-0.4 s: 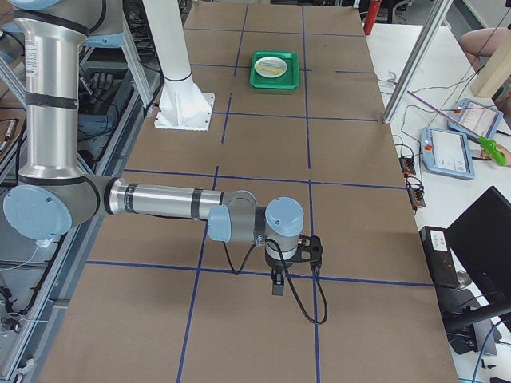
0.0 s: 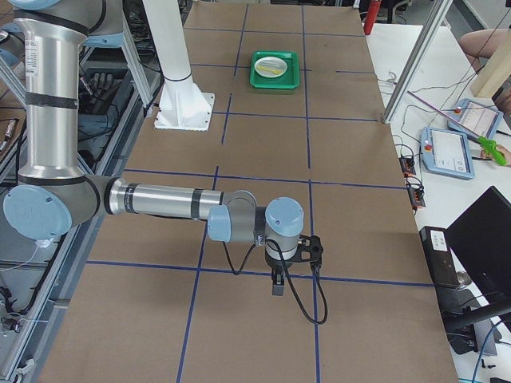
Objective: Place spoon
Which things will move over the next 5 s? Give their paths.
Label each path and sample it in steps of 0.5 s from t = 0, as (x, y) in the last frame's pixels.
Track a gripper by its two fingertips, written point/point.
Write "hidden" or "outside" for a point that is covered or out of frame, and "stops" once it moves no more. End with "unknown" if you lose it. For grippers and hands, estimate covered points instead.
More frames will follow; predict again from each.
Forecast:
left gripper: outside outside outside (285, 51)/(286, 48) (278, 61)/(279, 58) (273, 66)/(274, 63) (269, 71)/(270, 67) stops

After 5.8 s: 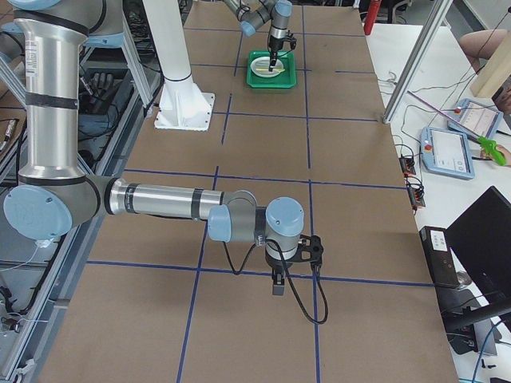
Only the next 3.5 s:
yellow spoon: (271, 69) (275, 74) (277, 78) stops
left gripper: (271, 71)/(271, 69) (274, 76)/(275, 73) (279, 77)/(279, 74) (289, 68)/(289, 65) outside outside outside outside

